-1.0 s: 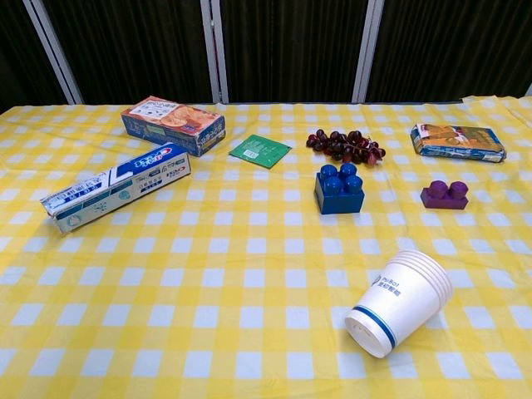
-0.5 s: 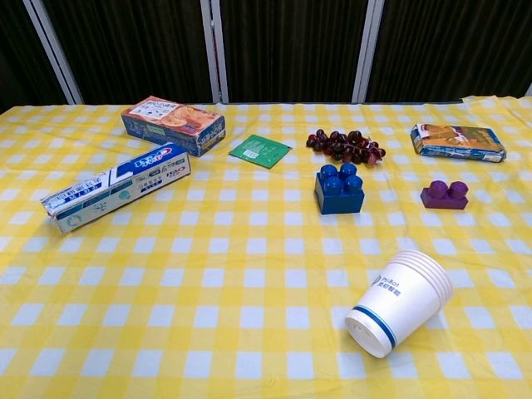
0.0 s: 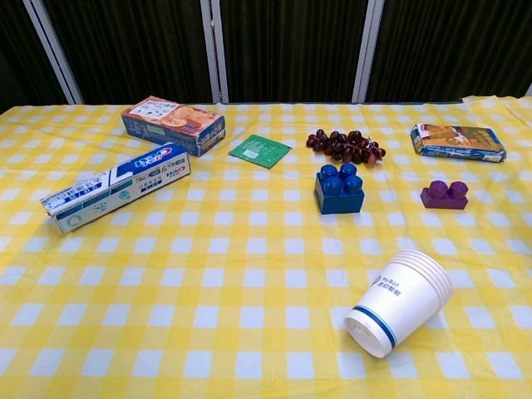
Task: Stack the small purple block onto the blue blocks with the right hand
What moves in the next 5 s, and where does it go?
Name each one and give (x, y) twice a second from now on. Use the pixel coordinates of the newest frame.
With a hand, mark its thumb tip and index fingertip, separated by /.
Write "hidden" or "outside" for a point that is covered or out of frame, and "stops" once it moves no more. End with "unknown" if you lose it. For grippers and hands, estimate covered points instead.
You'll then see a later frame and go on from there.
small purple block: (445, 196) (445, 196) (445, 196) (445, 196) (445, 196) (445, 197) (445, 197) (440, 195) (423, 173) (396, 146) (368, 154)
right robot hand: outside (500, 186)/(466, 141) (462, 189)/(437, 160) (456, 197)/(435, 175) (453, 201)/(436, 183) (451, 200)/(435, 184) (449, 196)/(437, 183) (445, 194)/(436, 179) (431, 172)/(421, 157) (404, 145)/(395, 130) (377, 154)/(369, 137)

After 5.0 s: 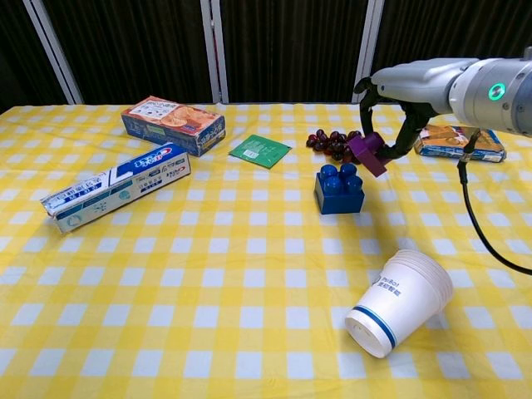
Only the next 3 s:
small purple block: (368, 154) (357, 163) (353, 171) (345, 180) (340, 185) stops
right robot hand: (377, 154)/(369, 137) (366, 163)/(357, 146) (358, 171)/(350, 155) (347, 180)/(339, 166) (340, 186)/(332, 171) (341, 187)/(334, 172) (349, 170)/(332, 139)

